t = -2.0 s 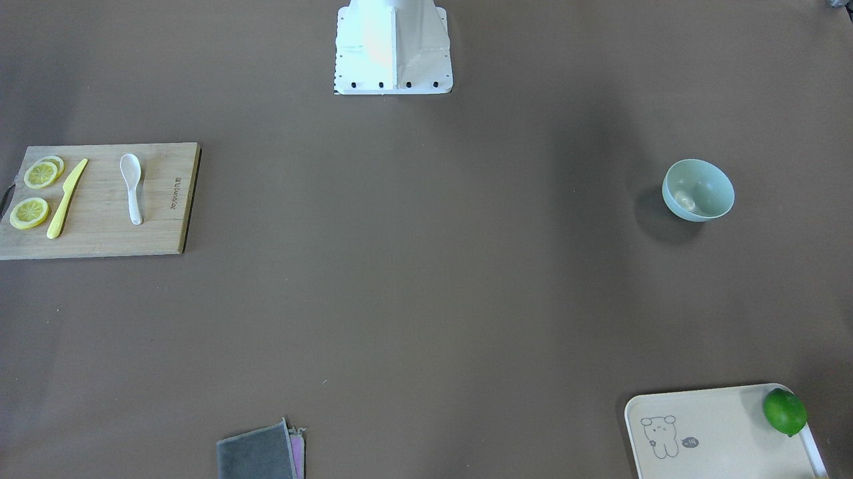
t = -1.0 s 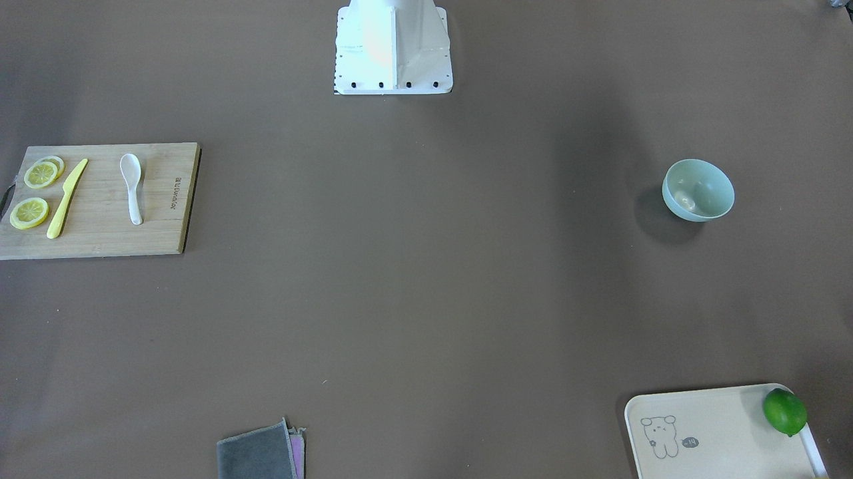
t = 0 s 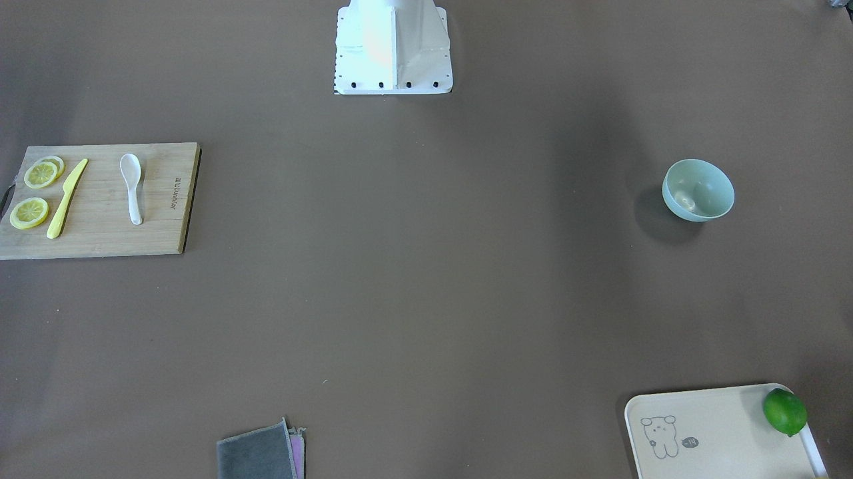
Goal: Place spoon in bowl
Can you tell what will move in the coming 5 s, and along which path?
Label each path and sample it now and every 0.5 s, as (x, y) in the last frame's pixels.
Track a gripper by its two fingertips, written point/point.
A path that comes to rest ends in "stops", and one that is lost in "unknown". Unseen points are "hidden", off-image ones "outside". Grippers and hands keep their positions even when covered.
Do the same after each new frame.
light green bowl: (697, 190) (697, 190) (697, 190) (697, 190) (697, 190) (697, 190) (697, 190) (697, 190) (693, 186) (685, 178) (617, 197)
robot's left gripper: outside outside outside outside outside/(835, 171) (817, 195)/(776, 185) (776, 203)/(737, 190) (749, 202)/(712, 189) (735, 201)/(714, 194) (709, 189)/(708, 188) (671, 202)/(670, 202)

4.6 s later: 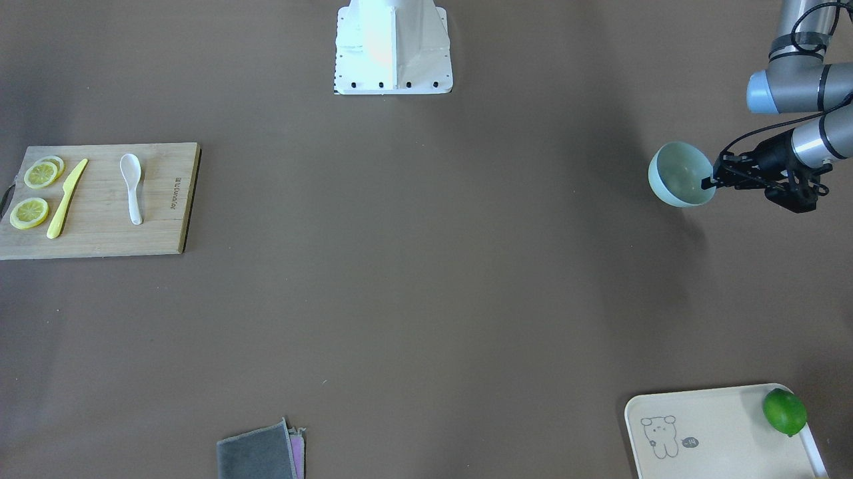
light green bowl: (682, 174) (596, 204) (511, 232) (448, 232) (398, 232) stops
robot's left gripper: (704, 186)/(702, 185) (651, 211)/(650, 211) (537, 238)/(535, 238) (449, 233)/(447, 233) (436, 236)/(434, 236) (448, 234)/(424, 232) (537, 249)/(485, 246) (626, 267)/(571, 266) (642, 270)/(586, 268) stops
robot's right gripper: outside outside outside outside outside outside outside (92, 193)/(38, 204) (141, 191)/(92, 205) (154, 202)/(110, 216) (149, 208)/(123, 216)

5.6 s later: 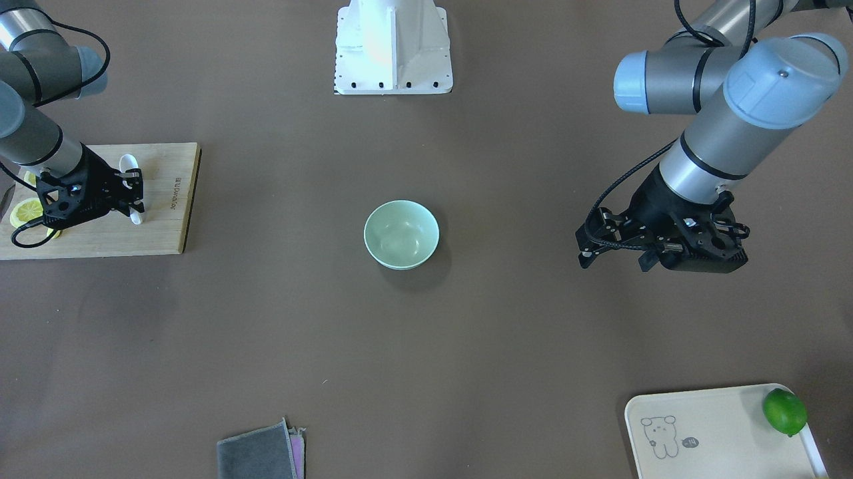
white spoon: (131, 186) (159, 189) (273, 230) (327, 241) (367, 244) (407, 247) stops
robot's left gripper: (640, 267)/(584, 263) (647, 269)/(591, 266) (690, 270)/(634, 267) (720, 270)/(664, 268) (732, 270)/(676, 270) (733, 271)/(677, 271) (741, 273)/(685, 274) (781, 277)/(723, 279) outside/(802, 266) outside outside
robot's right gripper: (146, 209)/(137, 212) (169, 211)/(159, 215) (268, 255)/(257, 258) (384, 273)/(372, 275) (419, 264)/(408, 266) (429, 263)/(414, 267) (436, 256)/(385, 271) (225, 318)/(164, 335) outside outside outside

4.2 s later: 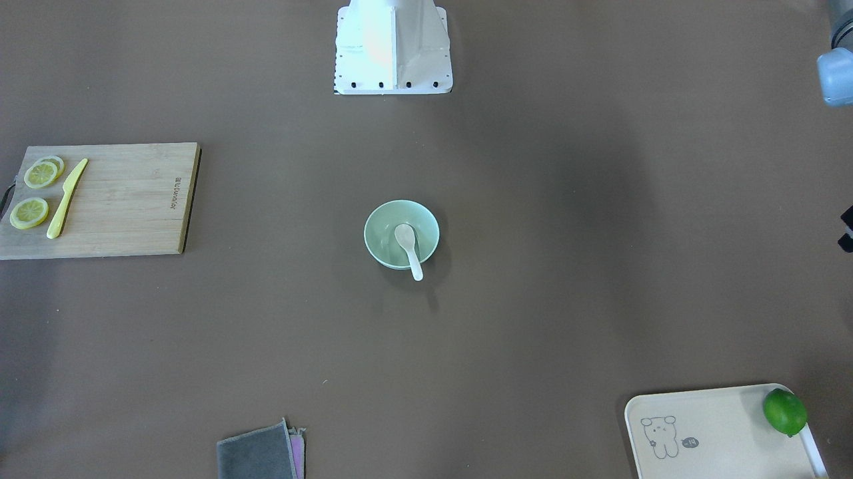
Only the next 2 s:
robot's left gripper: outside/(843, 249) outside outside outside outside

